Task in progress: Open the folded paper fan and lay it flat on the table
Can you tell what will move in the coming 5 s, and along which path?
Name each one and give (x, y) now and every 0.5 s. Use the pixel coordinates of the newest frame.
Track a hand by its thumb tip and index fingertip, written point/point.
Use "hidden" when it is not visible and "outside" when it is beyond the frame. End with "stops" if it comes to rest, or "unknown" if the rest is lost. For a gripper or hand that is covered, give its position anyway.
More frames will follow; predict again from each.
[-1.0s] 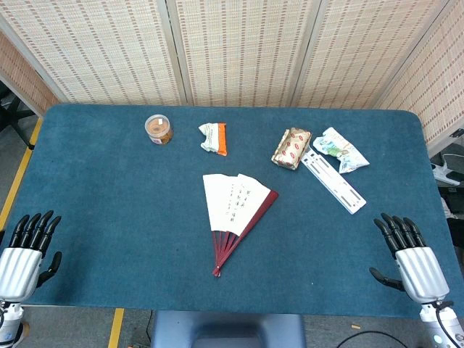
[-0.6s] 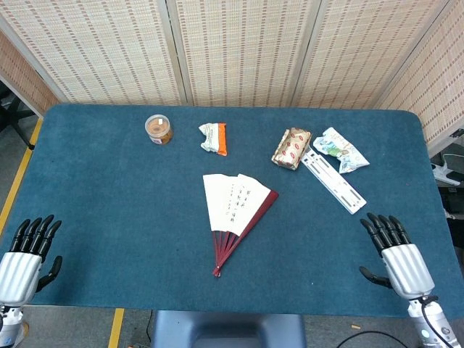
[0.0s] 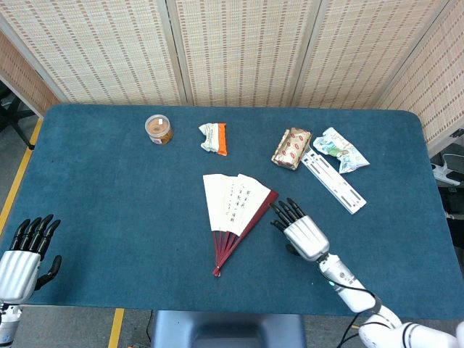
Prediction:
white paper fan with red ribs: (233, 212) (233, 212) (233, 212) (231, 208) (222, 203) (207, 197) (190, 195) (172, 198) (162, 200) (160, 201) (167, 200)
left robot hand: (59, 257)/(59, 220) (53, 256)/(51, 219) (50, 256)/(49, 220) (42, 259)/(39, 223) (69, 247)/(70, 210) (103, 243)/(108, 207) (128, 234)/(132, 200) (140, 223)/(144, 196) (145, 215)/(149, 194) (142, 209)/(140, 197) (134, 204)/(130, 194)
right robot hand: (287, 246)/(271, 222) (254, 231)/(245, 216) (245, 229)/(237, 215) (239, 224)/(232, 210) (227, 208)/(222, 194) (214, 191)/(211, 174) (201, 188)/(198, 168) (185, 191)/(182, 171) (174, 193)/(172, 173) (171, 193)/(169, 174) (177, 187)/(175, 168)

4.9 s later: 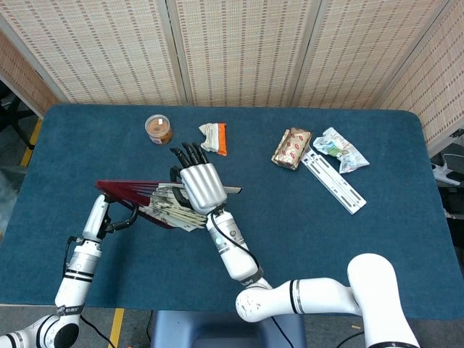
white paper fan with red ribs: (167, 202) (167, 194) (162, 189) (163, 187) (168, 191) (174, 197) (187, 215) (209, 223) (229, 233) (241, 239) (241, 239)
left robot hand: (137, 206)/(133, 197) (124, 197)/(121, 182) (109, 190)/(108, 180) (106, 190)/(104, 183) (112, 202)/(109, 178) (112, 215)/(109, 178) (109, 223)/(106, 186) (100, 228)/(99, 191) (96, 230)/(93, 193) (84, 238)/(81, 201) (70, 248)/(69, 211)
right robot hand: (175, 189)/(173, 170) (187, 179)/(186, 161) (192, 179)/(190, 161) (192, 182)/(190, 164) (192, 186)/(189, 169) (198, 193)/(192, 176) (220, 217)/(210, 201) (251, 241)/(241, 226) (282, 251)/(268, 233) (328, 258)/(317, 227) (368, 258)/(366, 211)

